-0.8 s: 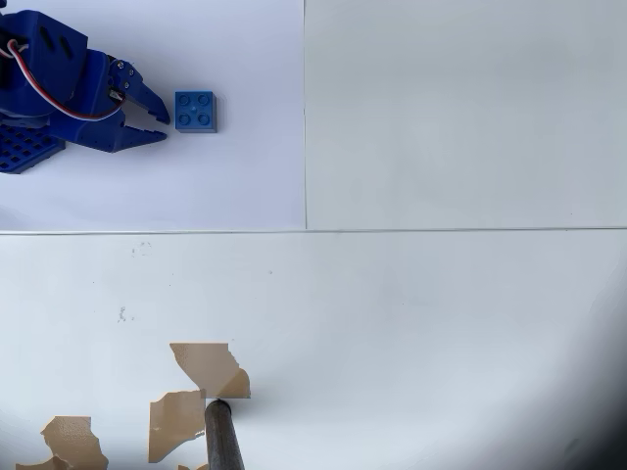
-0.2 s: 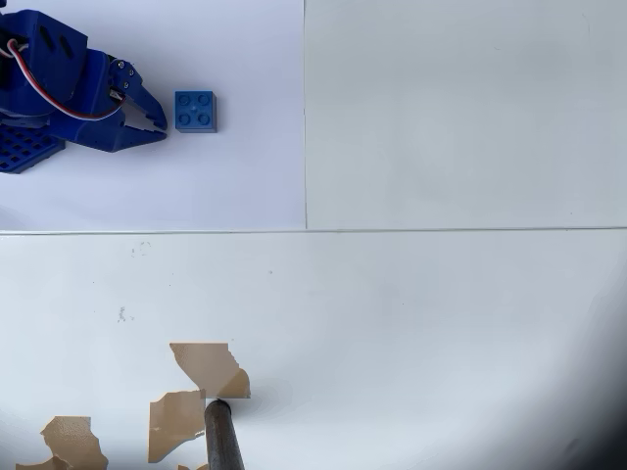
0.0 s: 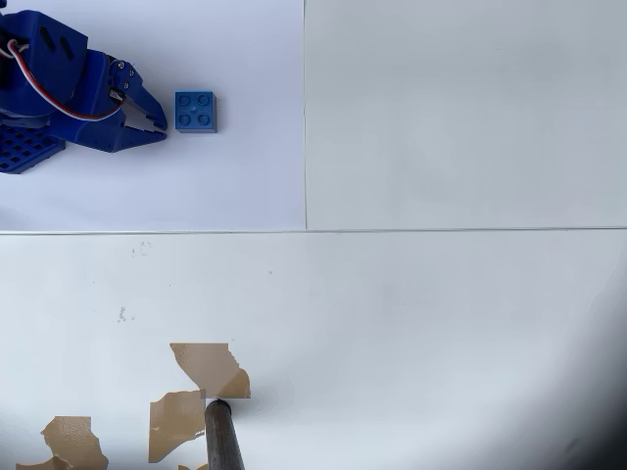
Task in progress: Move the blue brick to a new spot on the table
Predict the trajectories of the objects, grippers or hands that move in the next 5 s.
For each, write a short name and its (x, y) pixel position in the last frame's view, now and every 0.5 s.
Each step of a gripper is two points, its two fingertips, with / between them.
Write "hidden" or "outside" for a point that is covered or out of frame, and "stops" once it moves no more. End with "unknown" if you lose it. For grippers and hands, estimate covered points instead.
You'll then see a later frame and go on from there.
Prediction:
blue brick: (196, 112) (196, 112) (196, 112) (196, 112) (196, 112) (196, 112) (196, 112) (188, 130) (170, 175) (151, 221) (93, 282)
gripper: (165, 133)/(165, 133) (165, 133)/(165, 133) (165, 135)/(165, 135) (140, 108)/(141, 105) (160, 113)/(164, 59) (193, 133)/(195, 79) (194, 133)/(196, 82) (198, 135)/(199, 110) (185, 138)/(191, 111) (154, 218)/(171, 194) (68, 285)/(92, 272)

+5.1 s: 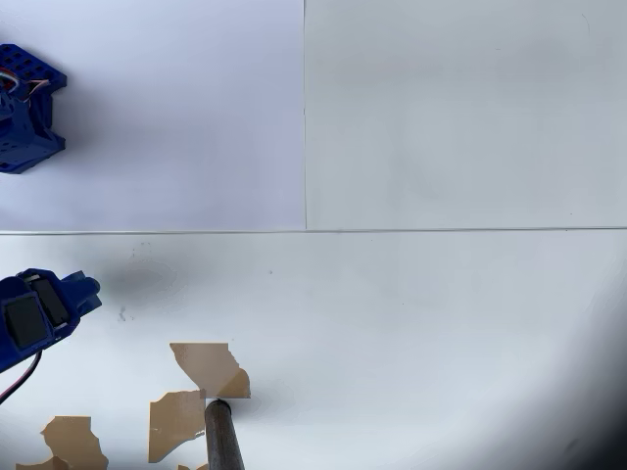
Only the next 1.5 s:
blue brick: (79, 295) (37, 338) (28, 322) (35, 297)
gripper: (63, 301)/(87, 290) (23, 346)/(48, 340) (18, 328)/(42, 324) (21, 296)/(45, 292)

